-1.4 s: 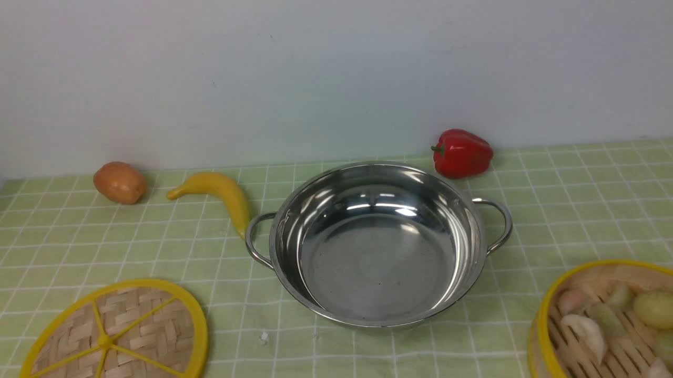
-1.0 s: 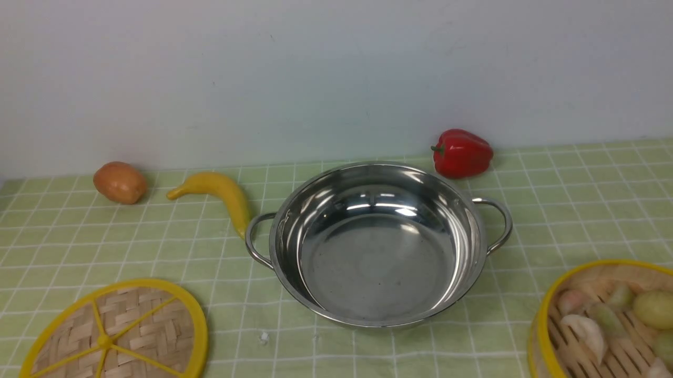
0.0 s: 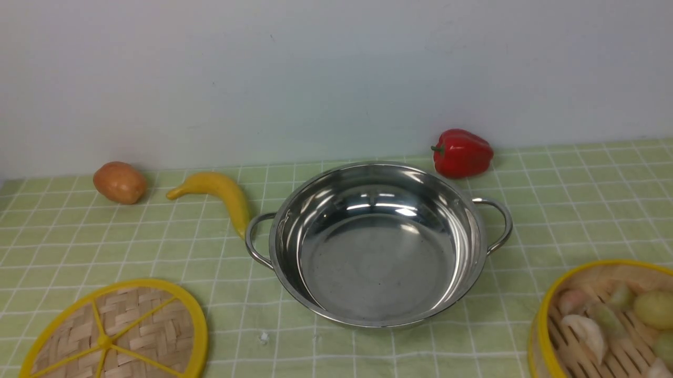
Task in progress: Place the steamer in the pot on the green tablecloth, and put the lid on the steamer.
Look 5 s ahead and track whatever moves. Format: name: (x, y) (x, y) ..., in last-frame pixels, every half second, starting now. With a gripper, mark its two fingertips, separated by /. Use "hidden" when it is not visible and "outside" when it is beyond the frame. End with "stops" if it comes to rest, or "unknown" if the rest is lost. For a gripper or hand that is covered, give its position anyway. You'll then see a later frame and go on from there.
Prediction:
bamboo steamer basket with dumplings: (625, 336) (625, 336) (625, 336) (626, 336) (628, 336) (630, 336) (658, 317) (568, 172) (374, 195) (378, 227) (380, 246)
robot's right gripper: outside outside outside outside outside outside outside (549, 246)/(553, 240) (375, 269)/(375, 261) (379, 308)/(379, 301) (382, 313)/(383, 295)

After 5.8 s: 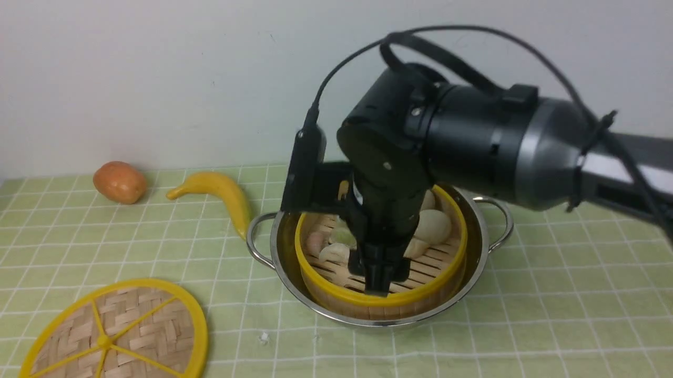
robot's right gripper: (374, 270)/(384, 219) (424, 130)/(424, 129) (456, 128)/(457, 127) outside outside outside outside outside stops

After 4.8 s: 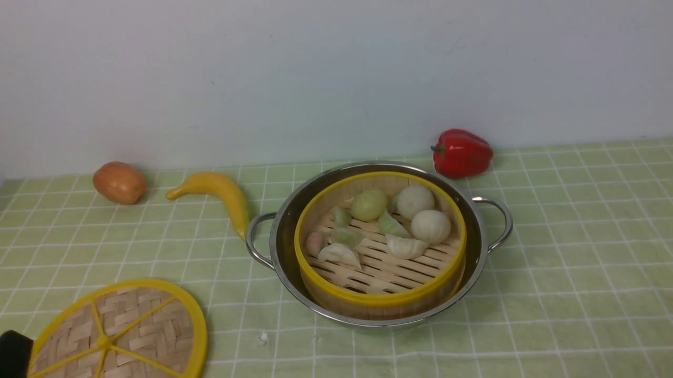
woven lid with yellow rim: (113, 347) (113, 347) (113, 347) (113, 347) (113, 347) (113, 347) (101, 350) (173, 223) (301, 197) (362, 218) (377, 216)
robot's left gripper: (4, 350)/(23, 342) outside/(21, 326) (40, 327)/(66, 328) (97, 338)/(117, 342) (93, 339)/(113, 343) (97, 341)/(115, 345) (94, 338)/(104, 340) (144, 190)/(153, 193) (294, 157)/(301, 165) (362, 193)/(366, 201) (378, 187)/(381, 195)

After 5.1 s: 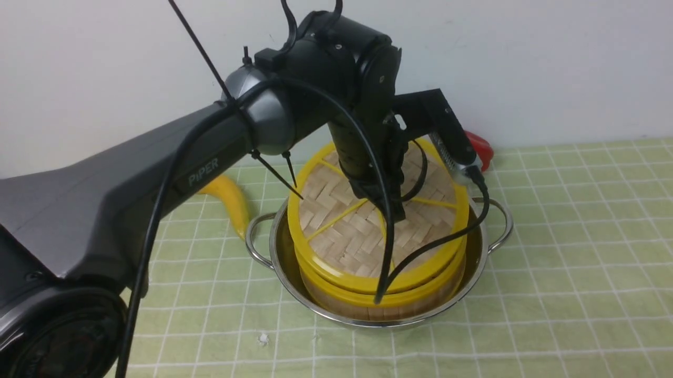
woven lid with yellow rim: (379, 215) (370, 196) (374, 213) (371, 213) (375, 228) (376, 231) (379, 226) (381, 232) stops
robot's left gripper: (378, 187)/(382, 195) (377, 162)/(381, 171) (378, 185)/(381, 193) (369, 196)/(372, 206) (370, 208)/(371, 217) (377, 199)/(378, 208) (379, 192)/(380, 201) (387, 200)/(387, 209) (369, 166)/(377, 200) (317, 25)/(352, 67) (316, 21)/(336, 47)

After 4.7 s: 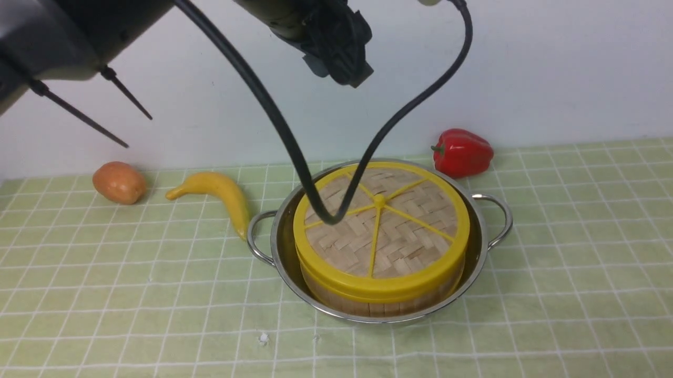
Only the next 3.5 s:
robot's left gripper: (318, 14)/(346, 49) (258, 74)/(276, 90) (46, 261)/(72, 265) outside outside stops

